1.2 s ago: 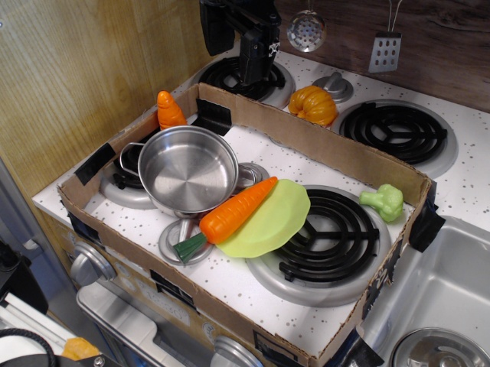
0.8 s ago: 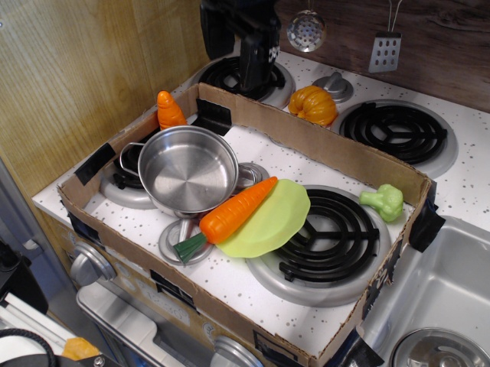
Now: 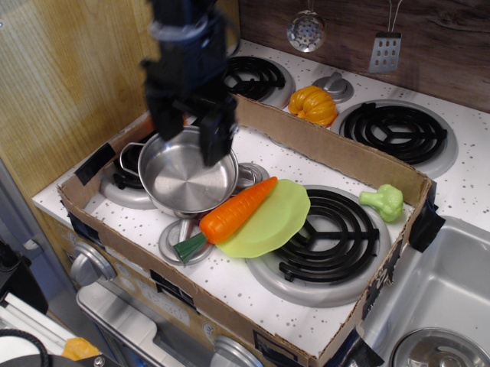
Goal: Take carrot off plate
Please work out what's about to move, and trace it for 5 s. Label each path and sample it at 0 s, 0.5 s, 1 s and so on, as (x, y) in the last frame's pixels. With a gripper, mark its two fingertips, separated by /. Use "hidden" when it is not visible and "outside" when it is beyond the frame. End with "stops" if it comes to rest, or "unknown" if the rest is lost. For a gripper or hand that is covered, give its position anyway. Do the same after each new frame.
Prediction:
orange toy carrot with green stem: (229, 216) (229, 216) (229, 216) (229, 216) (231, 216) (234, 212) (236, 190) (245, 167) (242, 141) (246, 133) (259, 143)
black robot gripper: (168, 139)/(211, 164) (151, 197)/(198, 226) (151, 218)/(197, 247) (150, 239)/(196, 268) (155, 256)/(192, 279) (166, 260)/(184, 273) (173, 241)/(195, 251) (204, 222)/(230, 224) (237, 199)/(261, 190) (272, 186)/(291, 170) (285, 185)/(304, 169)

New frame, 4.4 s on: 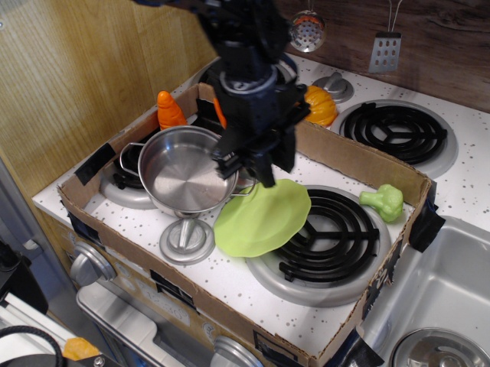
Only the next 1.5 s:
orange toy carrot with green stem: (243, 131) (256, 141) (269, 150) (279, 158)
black robot gripper: (269, 186)/(288, 171) (283, 185)/(302, 169) (297, 184)/(315, 167) (308, 183)/(326, 166)

